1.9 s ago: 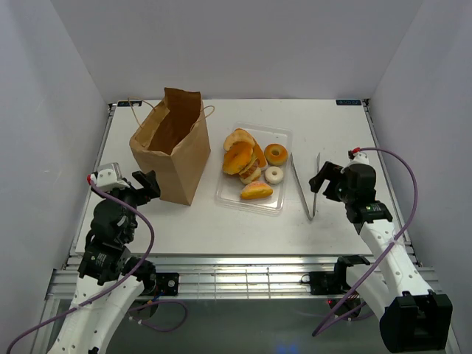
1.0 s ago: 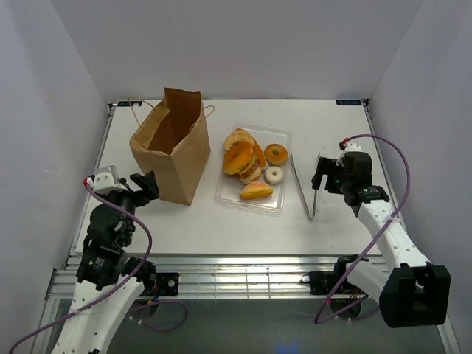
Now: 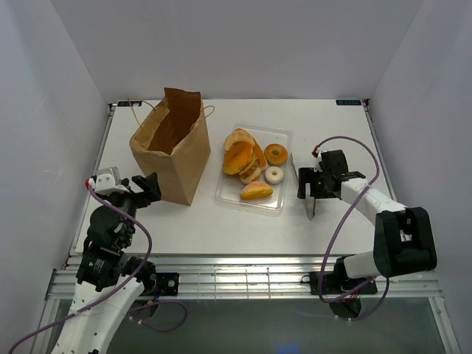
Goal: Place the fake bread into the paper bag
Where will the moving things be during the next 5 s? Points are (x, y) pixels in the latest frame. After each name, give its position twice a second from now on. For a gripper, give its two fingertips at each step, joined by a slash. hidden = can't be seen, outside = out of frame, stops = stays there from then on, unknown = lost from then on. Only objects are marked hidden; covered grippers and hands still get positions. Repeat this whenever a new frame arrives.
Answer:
robot's right gripper: (299, 195)/(320, 195) (298, 189)/(318, 189) (297, 189)/(318, 188) (298, 187)/(318, 186) (299, 187)/(316, 186) (302, 185)/(320, 184) (300, 187)/(318, 186) (297, 190)/(316, 188) (298, 190)/(315, 189) (300, 193)/(317, 192) (301, 183)/(318, 182)

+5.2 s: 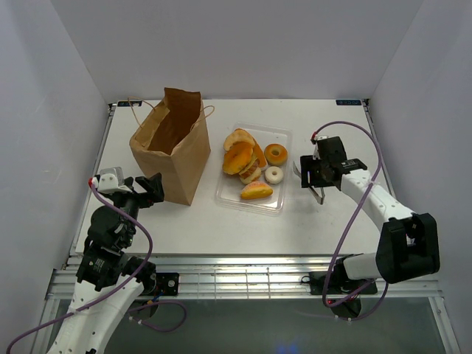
metal tongs: (310, 182) (310, 183) (306, 182) (306, 176) (305, 173) (303, 173) (299, 172) (289, 170) (280, 174) (279, 177) (281, 173)
robot's left gripper: (132, 176)/(158, 172) (110, 156)/(140, 151) (123, 108)/(154, 104) (121, 120)/(148, 116) (131, 132)/(153, 129) (149, 133)/(149, 133) (152, 138)/(152, 138) stops
robot's right gripper: (303, 184)/(320, 183) (302, 182)/(319, 181) (298, 182)/(315, 181) (298, 176)/(315, 175) (298, 173)/(314, 171) (295, 174)/(310, 172) (289, 175)/(302, 173) (279, 172)/(292, 171) (270, 176)/(282, 176) (270, 179)/(278, 179) (273, 178)/(277, 178)

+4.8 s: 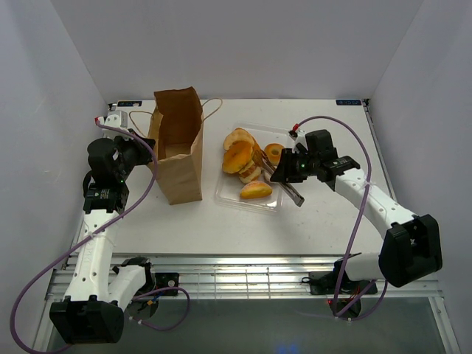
metal tongs: (280, 178) (282, 167) (287, 152) (285, 120) (269, 103) (236, 112) (226, 112) (238, 109) (280, 127) (302, 154) (303, 163)
bread slice: (249, 164) (253, 159) (254, 140) (243, 101) (221, 84) (188, 100) hidden hidden hidden hidden hidden
robot's left gripper: (153, 139)/(153, 139) (157, 141)/(157, 141) (158, 141)/(158, 141) (160, 142)/(160, 142) (161, 142)/(161, 142) (162, 142)/(162, 142) (163, 142)/(163, 142) (161, 142)/(161, 142) stops
robot's right gripper: (271, 179)/(277, 178) (275, 169)/(279, 169) (280, 154)/(284, 153) (286, 116)/(289, 116) (261, 106)/(264, 105) (227, 116)/(230, 114) (218, 120)/(228, 115) (226, 117)/(234, 112) (275, 125)/(285, 121) (299, 161)/(309, 161) (295, 163)/(307, 164)

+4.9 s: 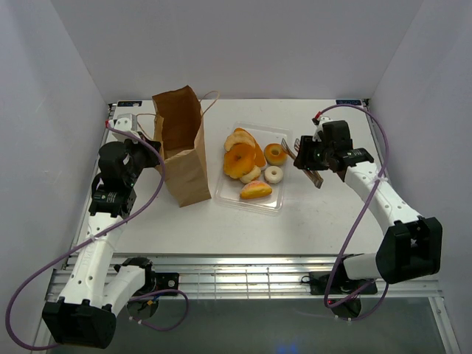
metal tongs: (303, 162) (299, 165) (296, 166) (295, 159) (296, 136) (276, 117) (238, 119) (218, 125) (215, 124) (236, 116) (266, 125)
orange bagel: (275, 154) (275, 154) (275, 154) (274, 148) (268, 119) (238, 96) (195, 102) (179, 118) hidden hidden hidden
robot's right gripper: (295, 163)/(307, 163) (291, 166)/(303, 166) (289, 167)/(299, 168) (290, 162)/(295, 163) (295, 138)/(300, 138) (273, 112)/(277, 111) (232, 122)/(236, 119) (211, 132)/(218, 128) (210, 132)/(220, 126) (216, 124)/(225, 118) (261, 126)/(272, 119)

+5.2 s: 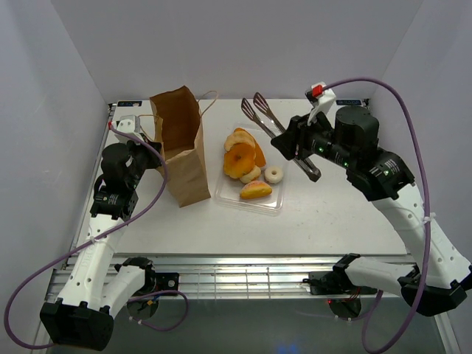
metal tongs: (280, 135) (300, 178) (296, 191) (296, 189) (295, 187) (294, 186) (294, 188) (294, 188) (297, 170) (300, 153) (289, 131)
small white donut: (274, 175) (274, 175) (274, 175) (274, 175) (273, 175) (272, 174) (272, 174) (272, 172) (273, 157) (273, 139) (252, 111)
robot's right gripper: (272, 139)/(283, 134) (292, 180)/(303, 179) (288, 192)/(299, 192) (287, 191)/(298, 191) (287, 188)/(297, 188) (287, 187)/(297, 187) (286, 189)/(296, 190) (287, 191)/(293, 191) (290, 172)/(295, 172) (294, 162)/(297, 162) (286, 134)/(289, 133)

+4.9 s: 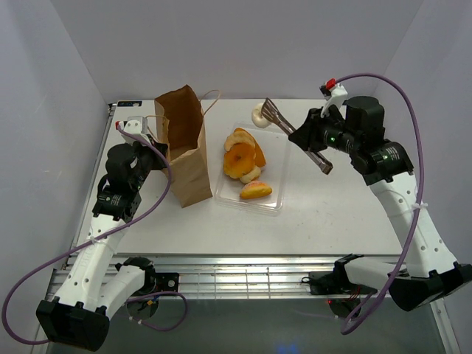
metal tongs: (296, 135) (257, 118) (223, 125) (217, 123) (239, 125) (271, 165) (282, 186) (289, 199) (291, 204) (291, 207) (291, 209)
small white donut: (263, 115) (214, 99) (186, 117) hidden hidden hidden hidden hidden hidden hidden hidden
robot's right gripper: (289, 136)/(293, 135) (248, 118)/(251, 116) (216, 129)/(220, 127) (210, 129)/(219, 124) (231, 131)/(240, 125) (266, 170)/(275, 165) (276, 197)/(286, 194) (281, 201)/(293, 197) (282, 207)/(296, 202) (283, 211)/(297, 206) (284, 213)/(297, 207)

